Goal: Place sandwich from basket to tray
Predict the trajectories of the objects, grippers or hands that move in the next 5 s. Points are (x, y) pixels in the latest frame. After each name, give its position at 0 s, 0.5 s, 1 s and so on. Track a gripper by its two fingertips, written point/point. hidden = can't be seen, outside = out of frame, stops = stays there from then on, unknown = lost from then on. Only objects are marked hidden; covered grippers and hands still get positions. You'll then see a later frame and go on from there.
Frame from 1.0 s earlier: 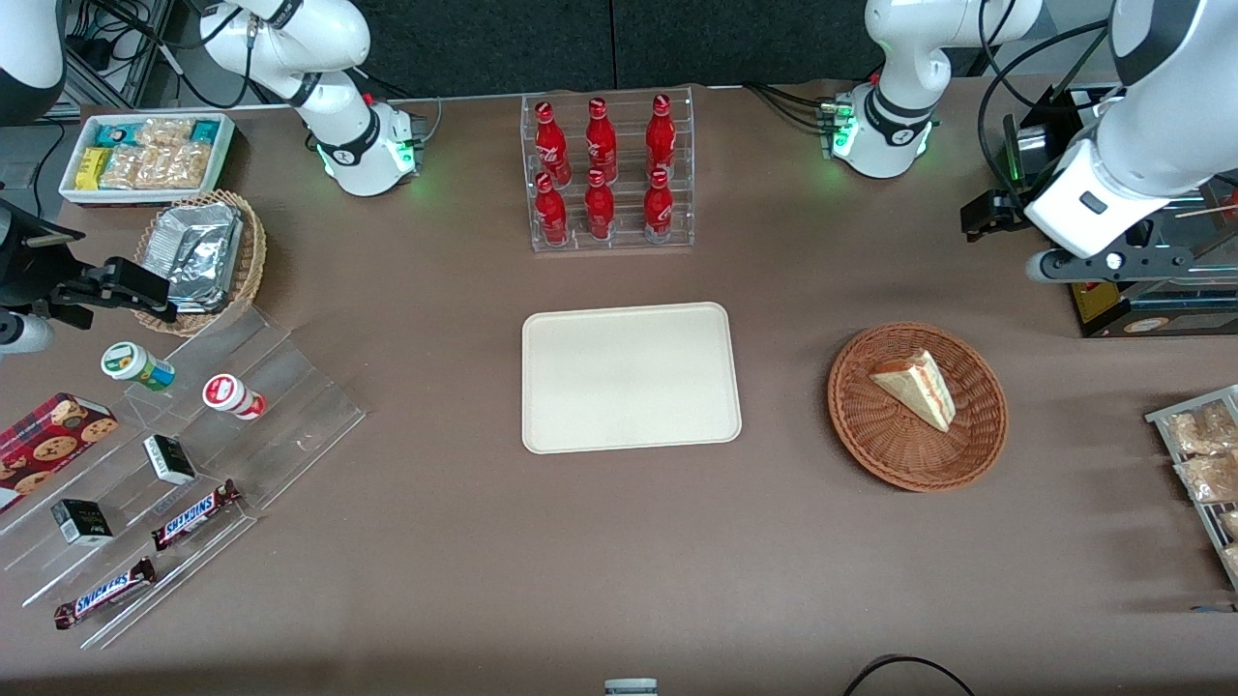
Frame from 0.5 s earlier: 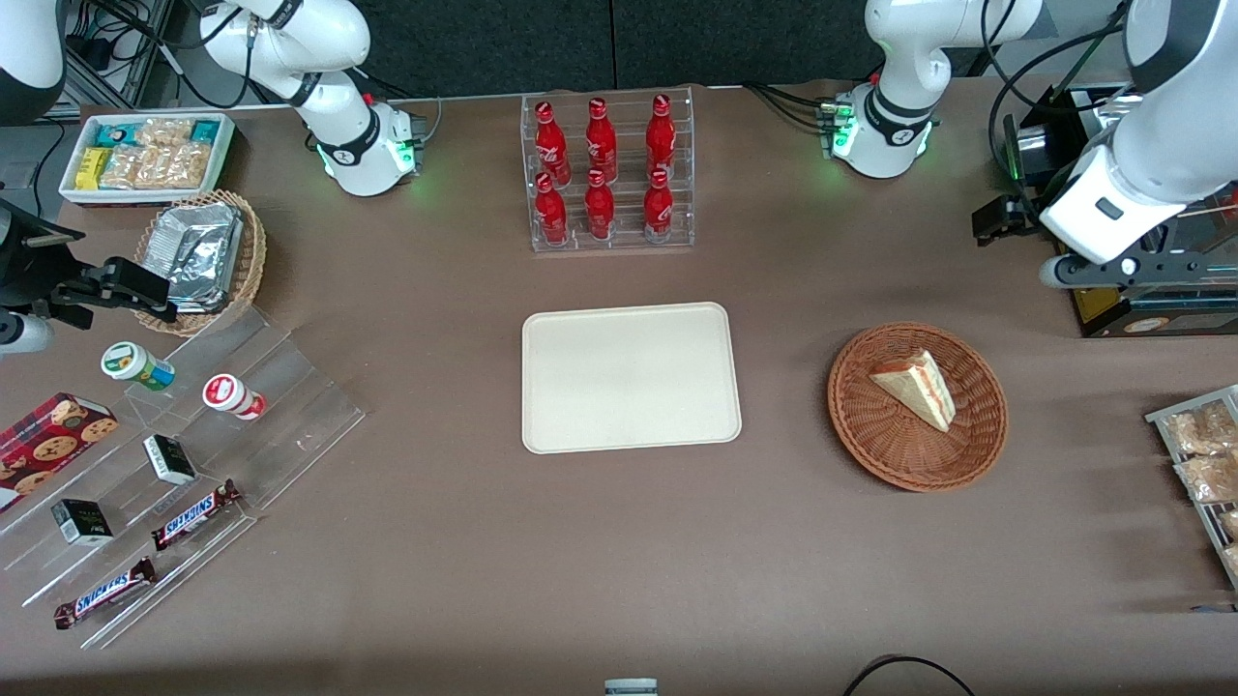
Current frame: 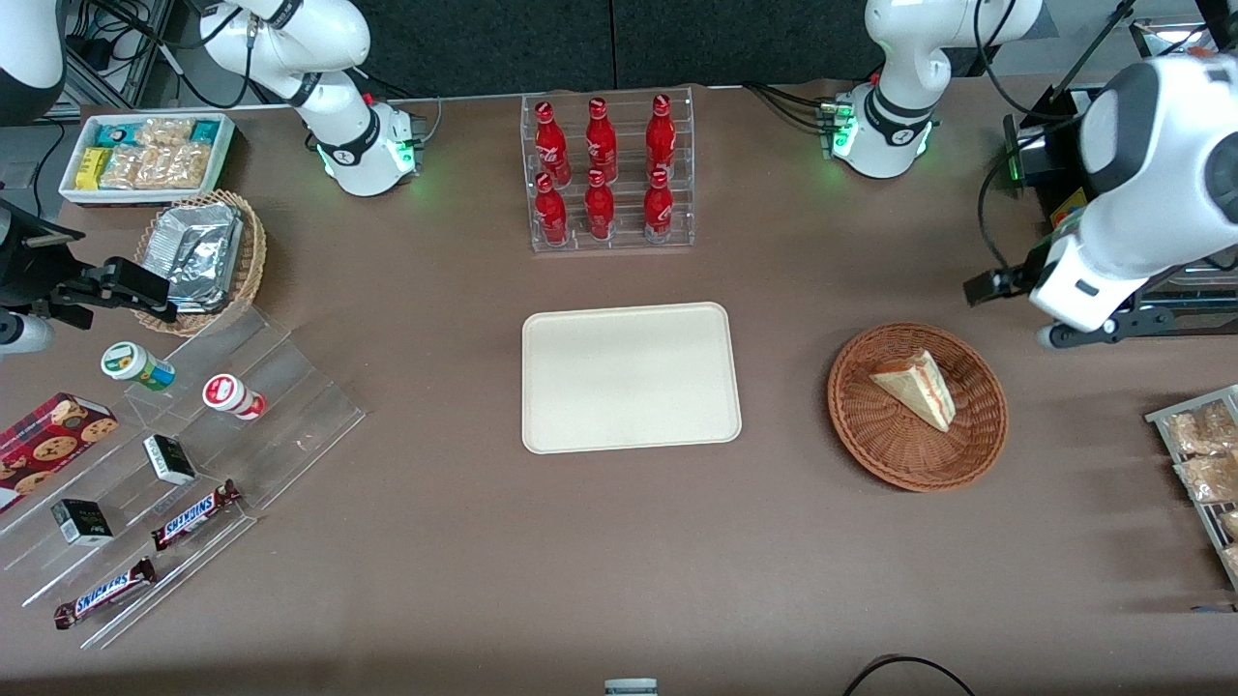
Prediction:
triangular sandwich: (917, 387) (917, 387) (917, 387) (917, 387) (917, 387) (920, 384) (911, 381) (835, 373) (726, 370) (654, 374) (631, 370)
gripper: (975, 297)/(1041, 285) (947, 355)/(991, 320) (921, 387)/(955, 349) (911, 392)/(945, 355) (904, 386)/(935, 352) (910, 376)/(923, 363) (920, 364)/(926, 358) (826, 347)/(834, 343) (716, 339)/(724, 338) (639, 350)/(647, 350) (625, 346)/(633, 346)

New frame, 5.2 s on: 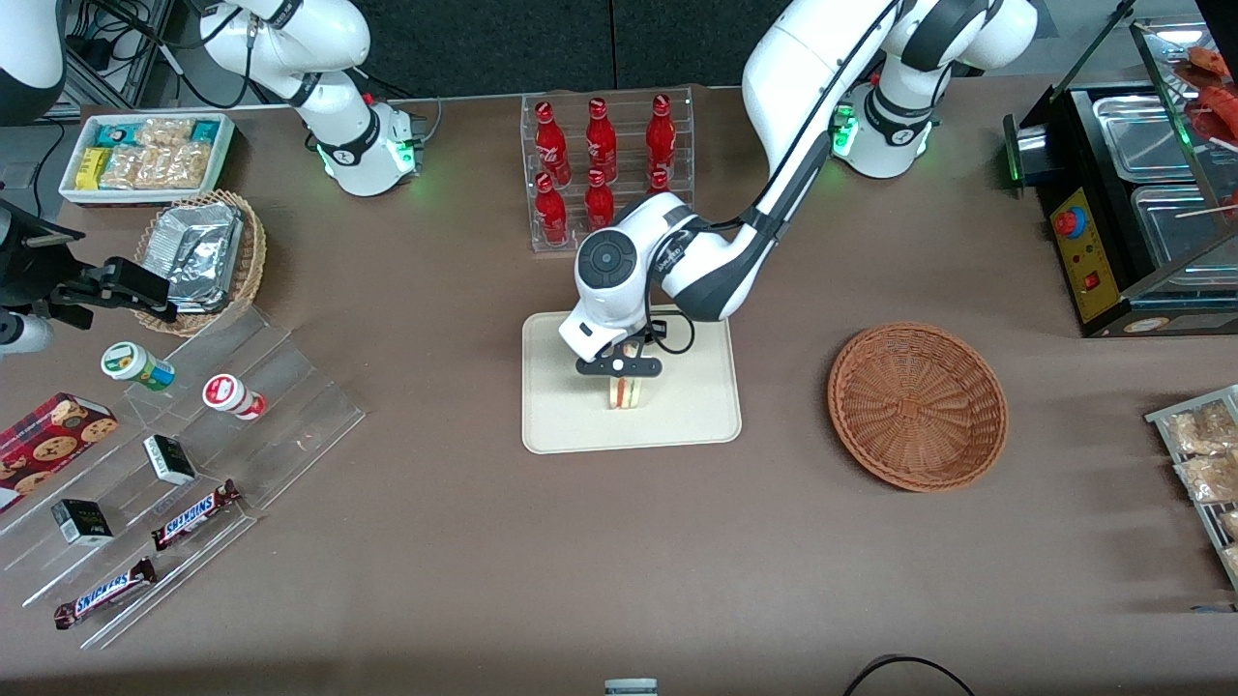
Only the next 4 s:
gripper: (626, 346)/(634, 346) (633, 352)/(641, 352) (632, 353)/(645, 353) (615, 352)/(662, 351) (617, 347)/(670, 342) (682, 358)/(741, 342) (772, 394)/(832, 372) (894, 349)/(962, 336) (942, 278)/(1015, 275)

